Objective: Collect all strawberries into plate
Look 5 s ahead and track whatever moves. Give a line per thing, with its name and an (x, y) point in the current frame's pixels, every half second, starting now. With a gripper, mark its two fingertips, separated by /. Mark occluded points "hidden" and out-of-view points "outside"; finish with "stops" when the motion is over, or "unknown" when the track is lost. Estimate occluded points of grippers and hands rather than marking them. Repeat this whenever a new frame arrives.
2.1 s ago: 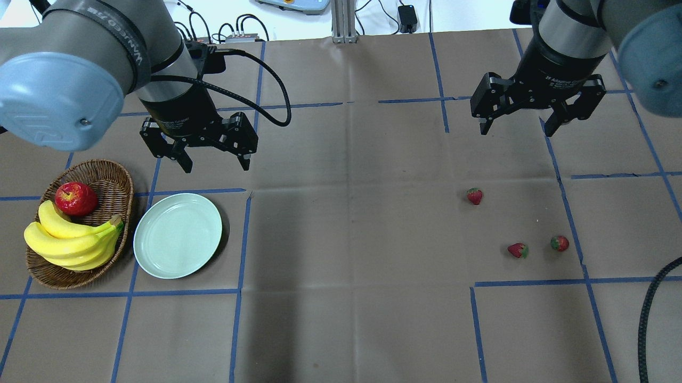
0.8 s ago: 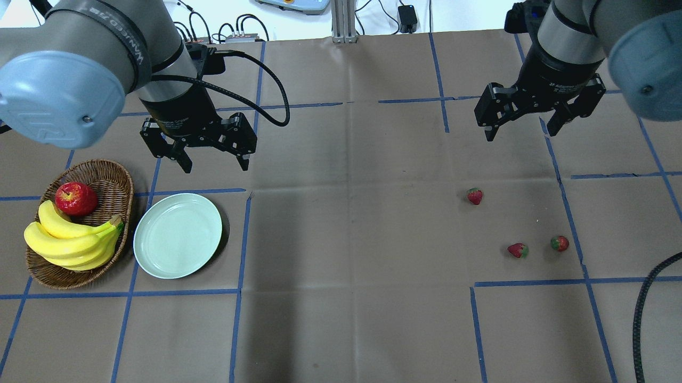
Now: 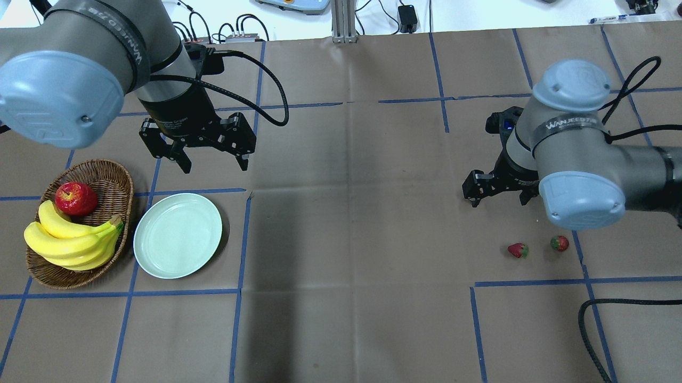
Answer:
red strawberry: (475, 196) (475, 196) (475, 195) (472, 189) (469, 182) (401, 182) (355, 186) (347, 186) stops
robot's left gripper: (191, 170)/(243, 167) (190, 170)/(242, 167) (189, 169)/(241, 166) (190, 169)/(242, 166) (190, 169)/(242, 166) (190, 169)/(242, 166) (191, 170)/(243, 166) (191, 170)/(243, 166) (190, 169)/(242, 166) (190, 171)/(241, 169) (207, 190)/(253, 187)
robot's right gripper: (475, 202)/(520, 201) (462, 198)/(502, 198) (456, 196)/(494, 195) (461, 197)/(487, 197) (464, 184)/(478, 184) (392, 178)/(406, 178) (348, 187)/(361, 188) (341, 188)/(355, 188) (332, 167)/(369, 170) (381, 144)/(425, 143) (465, 172)/(513, 169)

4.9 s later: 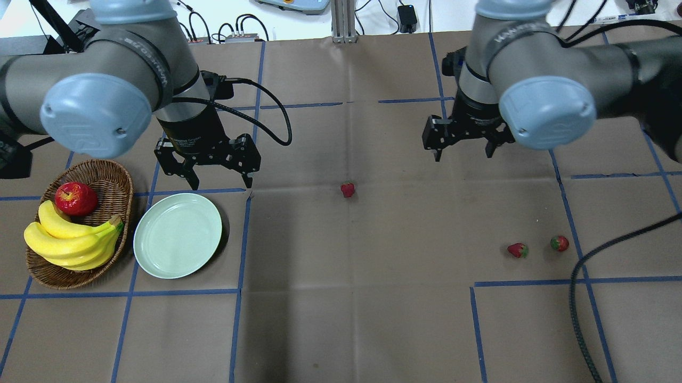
red strawberry: (347, 189) (347, 189) (347, 189) (347, 189) (347, 189) (347, 189) (346, 189) (311, 185) (240, 205) (178, 238) (177, 242)
red strawberry: (518, 250) (518, 250) (518, 250) hidden hidden hidden (520, 220) hidden hidden (403, 186) (352, 185)
robot's left gripper: (198, 187)/(247, 184) (235, 181)/(276, 179) (287, 164)/(325, 164) (311, 172)/(347, 174) (318, 181)/(354, 182) (324, 186)/(356, 186) (332, 190)/(353, 189) (322, 182)/(335, 182) (221, 208)/(235, 211) (171, 238)/(185, 242) (165, 240)/(182, 245)
robot's right gripper: (439, 158)/(486, 155) (504, 219)/(550, 215) (493, 251)/(535, 246) (491, 251)/(531, 246) (496, 256)/(532, 252) (504, 254)/(522, 253) (510, 233)/(526, 231) (513, 214)/(529, 213) (489, 201)/(505, 200) (396, 188)/(411, 188) (344, 189)/(358, 190)

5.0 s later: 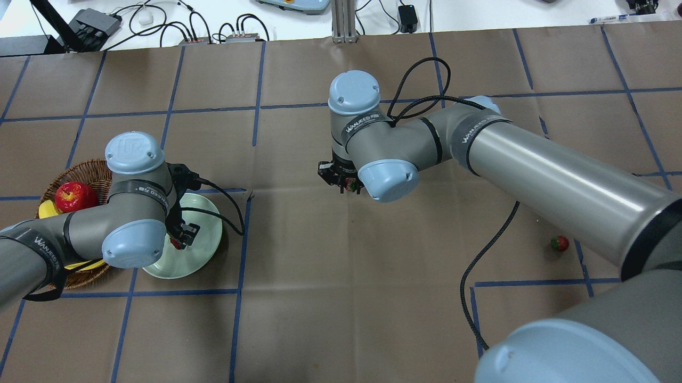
red strawberry: (352, 185) (348, 186) (347, 186) (347, 186) (347, 186) (341, 186) (320, 183) (298, 181) (246, 198) (197, 219) hidden
red strawberry: (559, 244) (559, 244) (559, 244) (559, 244) (559, 244) (559, 244) (559, 245) (559, 245) (562, 238) (557, 216) (489, 199)
robot's left gripper: (165, 240)/(182, 245) (174, 230)/(208, 240) (202, 219)/(237, 224) (249, 204)/(286, 201) (312, 185)/(349, 178) (328, 187)/(364, 181) (334, 188)/(360, 184) (324, 181)/(338, 179) (237, 199)/(251, 201) (177, 227)/(191, 230) (159, 233)/(180, 237)
robot's right gripper: (344, 189)/(358, 190) (341, 190)/(356, 191) (345, 172)/(384, 174) (432, 171)/(476, 170) (523, 203)/(568, 199) (546, 230)/(588, 225) (540, 244)/(579, 240) (541, 249)/(573, 245) (548, 245)/(567, 243) (555, 218)/(571, 217) (481, 196)/(498, 195)

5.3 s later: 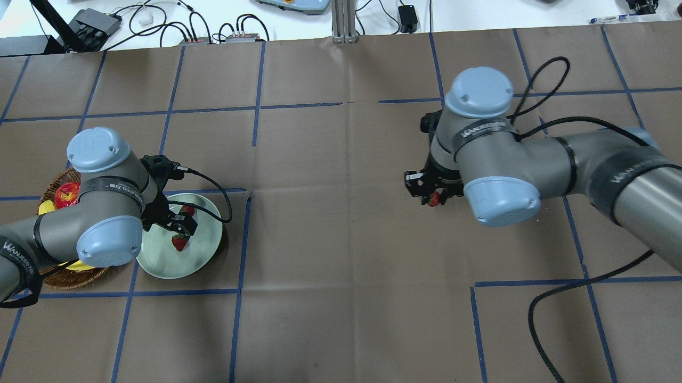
red strawberry: (433, 198) (393, 195) (354, 191) (344, 184) (343, 187) (343, 187) (343, 187) (343, 187) (341, 184) (315, 181) (242, 201)
robot's left gripper: (153, 230)/(186, 237) (171, 218)/(207, 225) (197, 198)/(234, 202) (213, 194)/(251, 194) (247, 179)/(285, 176) (304, 170)/(340, 161) (323, 180)/(357, 170) (326, 189)/(359, 180) (331, 191)/(353, 185) (314, 180)/(329, 178) (226, 197)/(241, 200)
robot's right gripper: (423, 200)/(439, 200) (352, 196)/(366, 197) (338, 191)/(353, 192) (337, 168)/(376, 172) (389, 147)/(435, 150) (464, 146)/(519, 146) (482, 158)/(539, 156) (483, 157)/(541, 155) stops

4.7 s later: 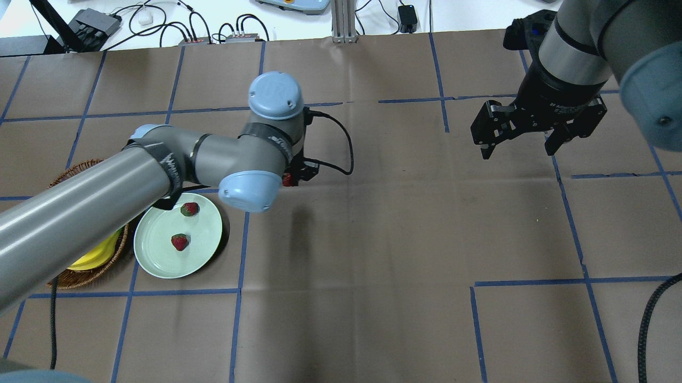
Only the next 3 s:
red strawberry: (289, 180) (206, 217) (201, 234) (204, 240) stops
robot's left gripper: (281, 180)/(297, 182) (196, 215)/(212, 220) (175, 236)/(198, 242) (196, 212)/(233, 216) (223, 178)/(266, 177) (200, 162)/(256, 161) (181, 178)/(241, 174)

